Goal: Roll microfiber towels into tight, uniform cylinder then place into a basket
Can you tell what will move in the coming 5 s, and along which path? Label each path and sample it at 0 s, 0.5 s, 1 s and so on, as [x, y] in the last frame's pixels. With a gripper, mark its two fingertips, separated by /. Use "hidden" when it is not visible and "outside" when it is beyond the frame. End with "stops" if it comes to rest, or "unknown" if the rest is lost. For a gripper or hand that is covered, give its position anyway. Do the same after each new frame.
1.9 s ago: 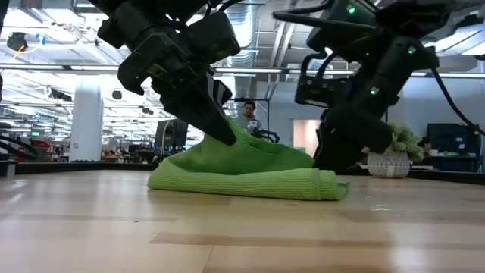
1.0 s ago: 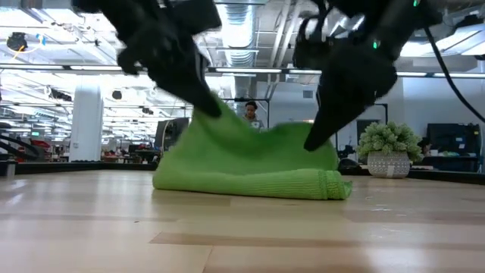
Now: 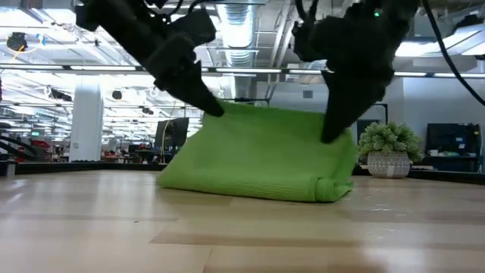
green microfiber towel: [262, 155] [262, 160] [263, 166] [264, 176] [260, 179] [256, 181] [253, 182] [250, 182] [251, 181] [256, 180] [256, 181]
robot's left gripper: [219, 112]/[219, 112] [220, 130]/[220, 131] [219, 132]/[220, 133] [220, 127]/[222, 130] [218, 124]/[216, 127] [216, 127]/[210, 128] [220, 147]/[212, 151] [207, 176]/[199, 182] [202, 169]/[193, 174] [194, 179]/[189, 182] [208, 163]/[202, 160]
robot's right gripper: [324, 140]/[324, 140] [318, 150]/[319, 150] [315, 148]/[317, 149] [306, 145]/[311, 145] [331, 149]/[335, 148] [316, 143]/[319, 144] [300, 157]/[303, 157] [313, 171]/[314, 170] [307, 190]/[309, 189] [314, 189]/[315, 188] [318, 189]/[318, 188]

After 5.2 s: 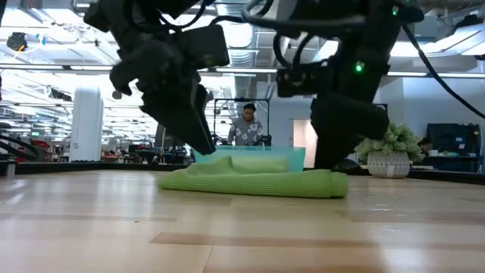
green microfiber towel: [253, 182] [254, 181] [251, 183] [236, 182] [237, 182] [239, 183] [241, 183] [268, 184] [287, 185] stops
robot's left gripper: [212, 150]/[206, 151] [220, 155]/[217, 160] [213, 165]/[211, 168] [192, 176]/[192, 179] [199, 158]/[197, 157] [177, 144]/[173, 147] [165, 148]/[159, 152] [168, 147]/[164, 150] [183, 134]/[175, 137] [193, 113]/[181, 118] [182, 112]/[168, 114]
robot's right gripper: [315, 181]/[315, 181] [312, 165]/[312, 164] [305, 169]/[306, 164] [305, 164]/[306, 160] [270, 156]/[273, 155] [306, 178]/[305, 174] [310, 179]/[309, 175] [337, 199]/[334, 192] [370, 194]/[360, 185] [371, 161]/[358, 154] [430, 130]/[419, 119]

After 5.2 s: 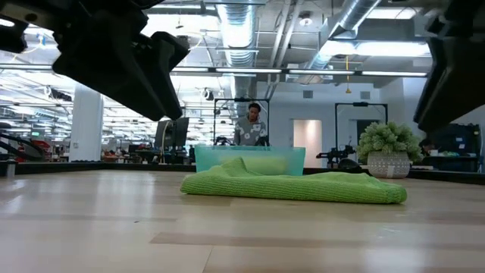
green microfiber towel: [289, 185] [289, 185] [289, 185] [289, 185] [289, 185] [286, 185] [263, 182] [222, 179] [194, 181] [184, 187] [189, 185]
robot's left gripper: [178, 114]/[162, 115] [178, 114]/[157, 115] [202, 128]/[184, 140] [218, 177]/[205, 197] [218, 188]/[208, 205] [204, 210]/[203, 211] [165, 203]/[163, 203] [95, 203]/[92, 201] [86, 204]/[83, 201] [97, 203]/[94, 202] [126, 177]/[123, 176]
robot's right gripper: [426, 132]/[421, 124] [406, 139]/[392, 129] [401, 172]/[385, 154] [386, 203]/[373, 183] [378, 212]/[368, 192] [376, 213]/[367, 195] [377, 206]/[376, 205] [351, 151]/[349, 151] [292, 159]/[293, 160] [300, 219]/[301, 219] [301, 218]/[301, 218]

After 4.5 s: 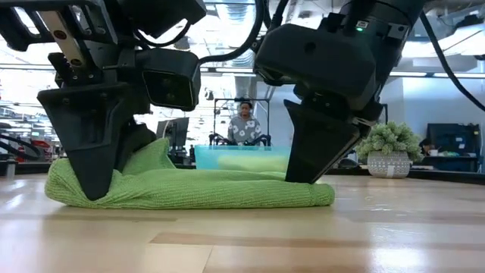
green microfiber towel: [184, 187] [189, 185] [194, 182] [199, 181] [203, 182] [208, 183] [209, 185] [213, 185] [218, 183] stops
robot's left gripper: [97, 203]/[94, 202] [126, 177]/[123, 176] [123, 186]/[106, 183] [110, 143]/[87, 138] [121, 160]/[87, 165] [147, 173]/[128, 177] [139, 190]/[121, 195] [137, 191]/[119, 195] [136, 192]/[120, 195] stops
robot's right gripper: [300, 219]/[301, 219] [301, 218]/[301, 218] [302, 219]/[303, 219] [303, 220]/[303, 219] [303, 220]/[304, 219] [306, 222]/[307, 221] [305, 214]/[307, 212] [311, 219]/[314, 215] [347, 144]/[346, 144] [336, 139]/[324, 130] [318, 175]/[294, 151]

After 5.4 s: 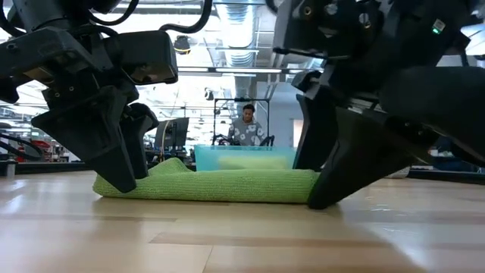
green microfiber towel: [216, 185] [214, 186] [212, 185] [212, 184] [214, 185] [217, 185] [215, 184] [206, 180] [198, 176] [193, 170] [192, 169]
robot's left gripper: [138, 192]/[123, 194] [136, 185]/[115, 193] [112, 143]/[79, 154] [124, 130]/[92, 142] [132, 166]/[107, 186] [142, 184]/[121, 201] [126, 194]/[125, 195] [98, 178]/[97, 176] [109, 176]/[111, 175] [104, 180]/[105, 179] [103, 180]/[104, 179]
robot's right gripper: [313, 218]/[295, 190] [313, 225]/[308, 216] [313, 223]/[310, 218] [313, 223]/[311, 219] [313, 223]/[311, 220] [313, 224]/[311, 220] [307, 213]/[304, 209] [300, 209]/[297, 208] [255, 185]/[258, 187] [267, 194]/[272, 195] [246, 114]/[244, 117]

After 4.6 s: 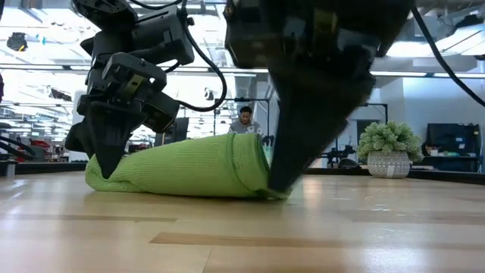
green microfiber towel: [192, 169] [192, 168] [189, 169] [182, 173] [176, 177] stops
robot's left gripper: [104, 180]/[105, 179] [102, 180]/[103, 178] [100, 179]/[101, 178] [98, 178]/[99, 177] [97, 178]/[98, 177] [98, 185]/[98, 178] [94, 171]/[88, 163] [130, 103]/[116, 96] [139, 154]/[119, 158] [144, 158]/[129, 161] [142, 152]/[128, 156]
robot's right gripper: [274, 191]/[279, 193] [214, 84]/[216, 90] [204, 129]/[208, 131] [220, 167]/[227, 165] [226, 190]/[234, 187] [227, 192]/[234, 189] stops

